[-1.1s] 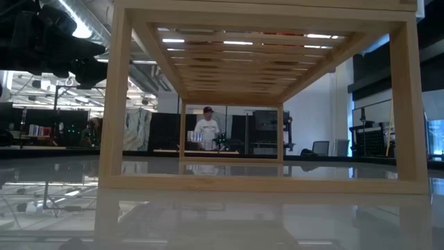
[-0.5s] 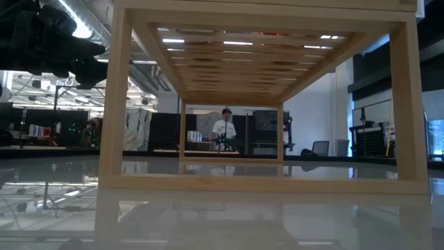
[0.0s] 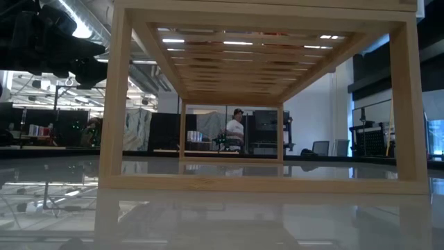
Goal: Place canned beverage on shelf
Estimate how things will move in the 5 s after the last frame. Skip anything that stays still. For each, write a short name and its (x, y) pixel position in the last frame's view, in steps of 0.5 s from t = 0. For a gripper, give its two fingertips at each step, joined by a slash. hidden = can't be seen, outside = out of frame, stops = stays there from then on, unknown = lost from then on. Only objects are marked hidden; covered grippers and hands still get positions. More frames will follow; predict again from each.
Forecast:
robot's right gripper: outside outside outside outside outside outside/(294, 1) outside/(295, 2) outside outside outside (343, 5)/(343, 5)

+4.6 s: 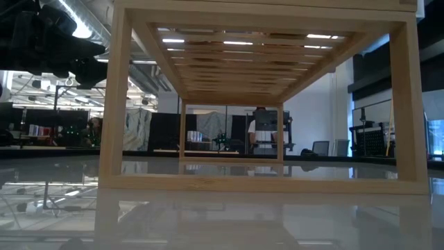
robot's right gripper: outside (348, 6)/(348, 6) (360, 12)/(360, 12) (346, 33)/(346, 33) (339, 49)/(339, 49) (332, 70)/(332, 70) (335, 89)/(335, 89) (335, 89)/(335, 89) (338, 71)/(338, 71) stops

